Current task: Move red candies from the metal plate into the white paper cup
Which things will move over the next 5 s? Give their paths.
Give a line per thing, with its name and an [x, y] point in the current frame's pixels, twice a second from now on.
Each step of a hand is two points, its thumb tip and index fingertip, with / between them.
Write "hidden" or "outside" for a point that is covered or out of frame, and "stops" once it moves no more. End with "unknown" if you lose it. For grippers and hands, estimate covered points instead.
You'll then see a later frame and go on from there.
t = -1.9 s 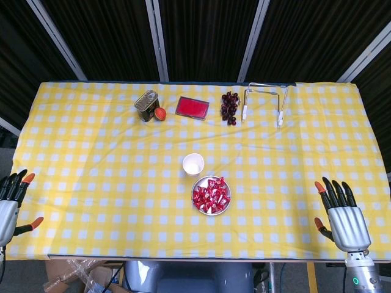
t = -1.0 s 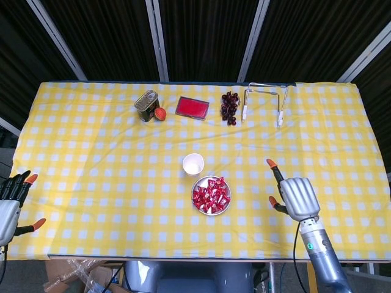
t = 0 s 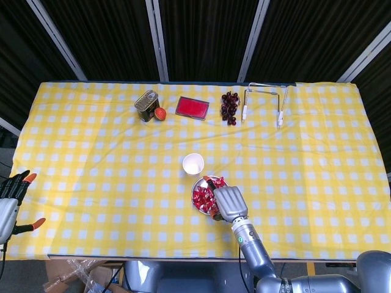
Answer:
red wrapped candy: [203, 192] [203, 192] [203, 192] [203, 190] [203, 190] [203, 193] [203, 195] [200, 189] [191, 178] [183, 181] [182, 188]
red wrapped candy: [220, 182] [220, 182] [220, 182] [220, 181] [219, 179] [217, 182] [208, 175] [208, 175] hidden hidden hidden
right robot hand: [211, 211]/[204, 177] [207, 212]/[203, 181] [209, 208]/[205, 180] [212, 204]/[210, 180] [215, 201]/[213, 186] [213, 201]/[213, 189] [211, 197]/[211, 190] [206, 190]/[206, 183] [199, 179]/[198, 172] [192, 173]/[191, 167] [190, 171]/[189, 164]

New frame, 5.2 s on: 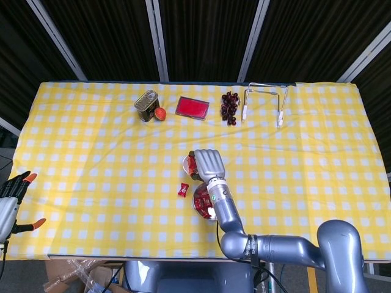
right robot hand: [191, 169]/[189, 162] [190, 167]/[189, 159] [189, 167]/[188, 155] [186, 168]/[184, 148] [185, 171]/[182, 149] [190, 189]/[184, 166] [195, 210]/[186, 187] [190, 210]/[182, 189] [184, 203]/[178, 184] [185, 198]/[181, 184] [185, 195]/[182, 189]

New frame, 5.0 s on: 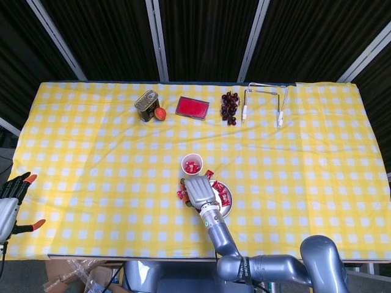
red wrapped candy: [182, 193] [182, 189] [188, 170] stops
right robot hand: [185, 195]/[182, 189] [185, 191]/[182, 185] [190, 173]/[188, 165] [195, 168]/[192, 157] [204, 172]/[200, 157] [217, 180]/[214, 162] [220, 184]/[217, 167] [213, 185]/[210, 162] [206, 182]/[202, 149] [199, 179]/[194, 151] [197, 178]/[192, 153]

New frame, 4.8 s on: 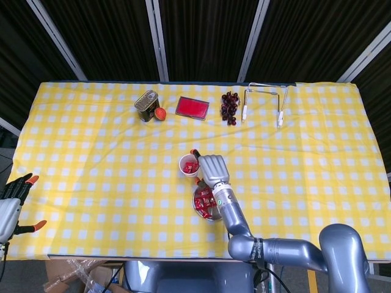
white paper cup: [189, 165] [189, 169] [194, 162] [206, 154] [214, 154] [220, 155] [224, 153] stops
red wrapped candy: [189, 167] [189, 169] [194, 163] [206, 154] [214, 155] [219, 156] [222, 154] stops
right robot hand: [197, 178]/[191, 152] [196, 178]/[193, 156] [200, 171]/[197, 150] [212, 163]/[211, 142] [219, 164]/[219, 143] [224, 165]/[225, 139] [226, 164]/[226, 132] [214, 181]/[211, 161] [206, 186]/[203, 171] [205, 184]/[202, 170] [205, 181]/[204, 168]

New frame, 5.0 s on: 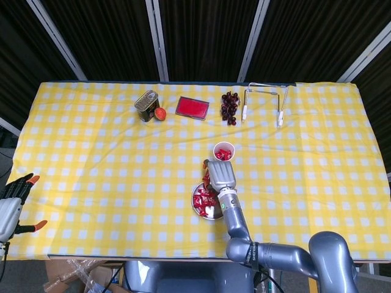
red wrapped candy: [208, 175] [209, 175] [209, 174] [210, 175] [211, 176] [212, 175] [214, 171] [218, 161] [219, 148] stops
right robot hand: [205, 181]/[204, 168] [205, 181]/[203, 168] [206, 179]/[205, 167] [208, 178]/[207, 168] [209, 179]/[209, 172] [211, 178]/[210, 171] [213, 174]/[213, 167] [217, 163]/[217, 156] [217, 151]/[218, 144] [218, 148]/[216, 139] [218, 153]/[215, 142]

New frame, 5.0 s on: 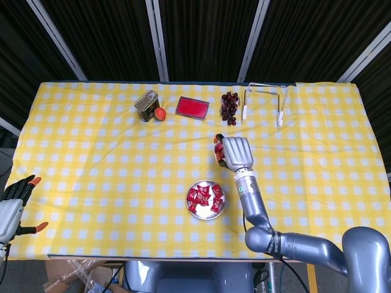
red wrapped candy: [204, 202] [204, 202] [204, 202] [204, 202] [205, 201] [204, 199] [205, 193] [208, 175] [220, 153] [224, 145] [223, 148]
right robot hand: [218, 153]/[215, 142] [221, 201]/[214, 176] [217, 216]/[213, 193] [213, 213]/[210, 190] [209, 211]/[206, 189] [209, 206]/[207, 192] [209, 199]/[209, 191] [213, 181]/[213, 175] [224, 159]/[225, 153] [228, 151]/[229, 145] [230, 151]/[229, 145]

